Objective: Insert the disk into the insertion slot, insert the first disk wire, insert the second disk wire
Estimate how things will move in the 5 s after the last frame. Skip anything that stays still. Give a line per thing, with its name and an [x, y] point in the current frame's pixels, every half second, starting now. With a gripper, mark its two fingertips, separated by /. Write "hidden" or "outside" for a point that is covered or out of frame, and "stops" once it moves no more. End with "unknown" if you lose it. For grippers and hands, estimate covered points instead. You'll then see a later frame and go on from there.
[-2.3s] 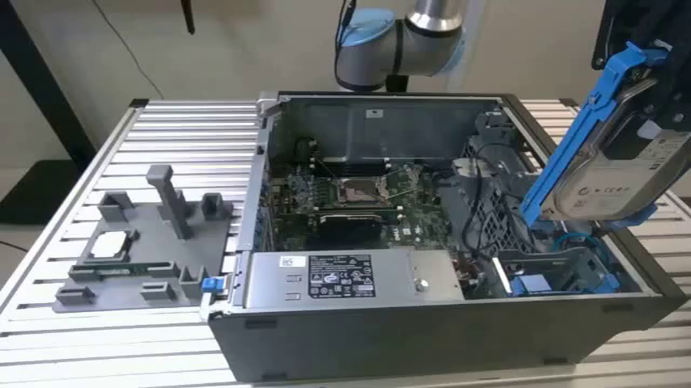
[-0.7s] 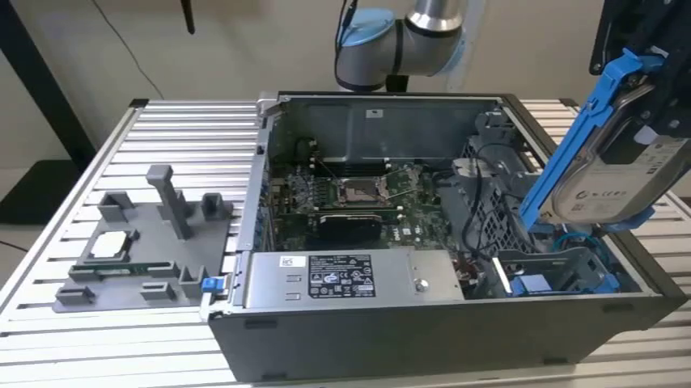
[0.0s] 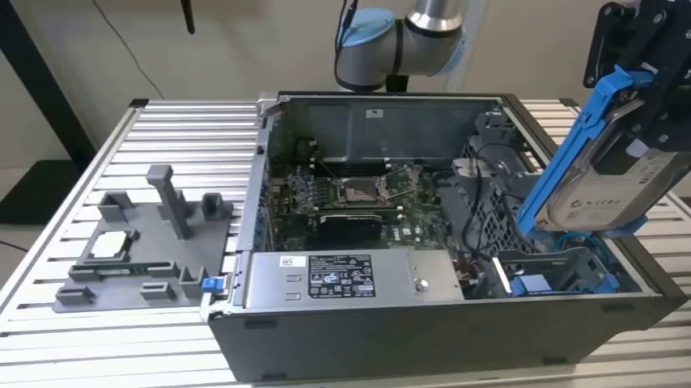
hard disk in blue caddy: [624, 158] [621, 165] [618, 170] [616, 175] [614, 179] [612, 184] [609, 189] [607, 193] [604, 198] stops
gripper: [599, 161]/[599, 161] [596, 167]/[596, 167] [594, 173]/[594, 173] [592, 177]/[592, 177] [590, 181]/[590, 181] [587, 185]/[587, 185] [585, 190]/[585, 190] [584, 195]/[584, 195] [581, 200]/[581, 200] stops

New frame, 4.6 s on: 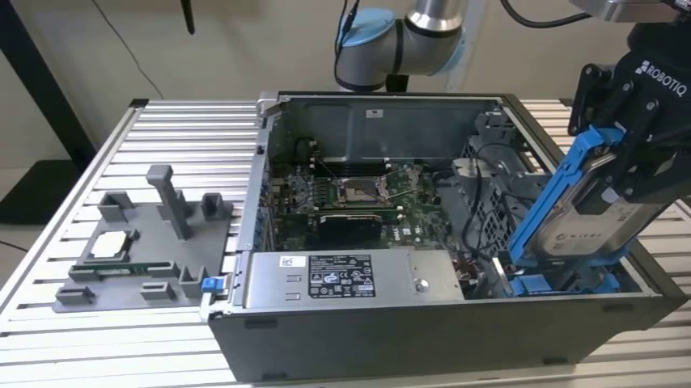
hard disk in blue caddy: [604, 198] [601, 200] [598, 203] [596, 206] [593, 210] [591, 214] [588, 218] [585, 222] [581, 227] [576, 233] [567, 244]
gripper: [581, 201]/[581, 201] [578, 203]/[578, 203] [575, 205]/[575, 205] [572, 208]/[572, 208] [569, 212]/[569, 212] [566, 216]/[566, 216] [566, 218]/[566, 218] [563, 222]/[563, 222] [559, 227]/[559, 227] [556, 230]/[556, 230] [550, 215]/[568, 241]

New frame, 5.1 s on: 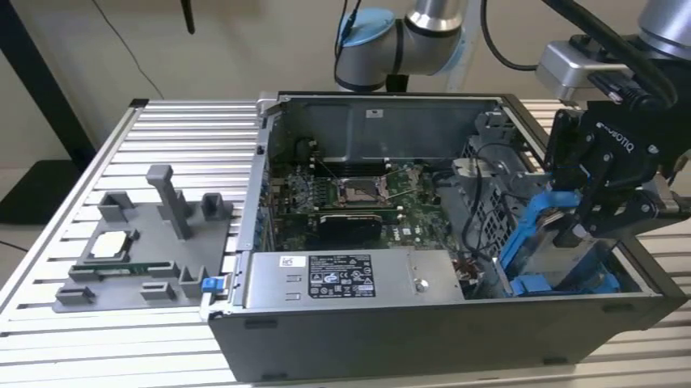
hard disk in blue caddy: [565, 247] [544, 273] [532, 289] stops
gripper: [542, 191]/[587, 257] [545, 186]/[591, 253] [546, 181]/[592, 248] [551, 176]/[597, 241] [543, 171]/[586, 231] [542, 173]/[584, 234] [549, 188]/[576, 225] [557, 211]/[557, 211] stops

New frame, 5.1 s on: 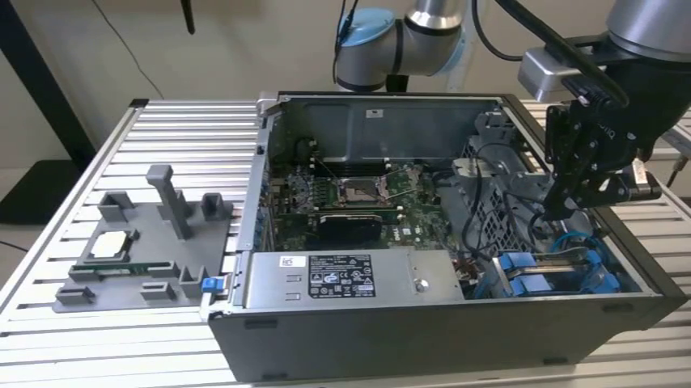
gripper: [556, 210]/[556, 210] [557, 211]/[557, 211] [558, 212]/[558, 212] [560, 214]/[560, 214] [561, 216]/[561, 216] [561, 217]/[561, 217] [561, 218]/[561, 218] [561, 219]/[561, 219] stops

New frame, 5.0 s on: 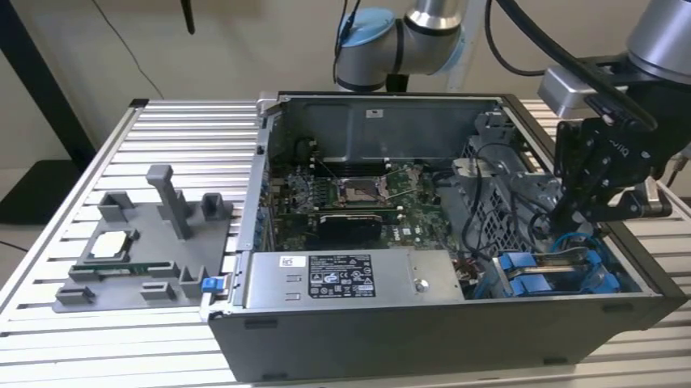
gripper: [563, 223]/[563, 223] [563, 226]/[563, 226] [563, 226]/[563, 226] [563, 230]/[563, 230] [566, 237]/[566, 237] [567, 239]/[567, 239] [568, 239]/[568, 239] [570, 240]/[570, 240] [571, 242]/[571, 242] stops

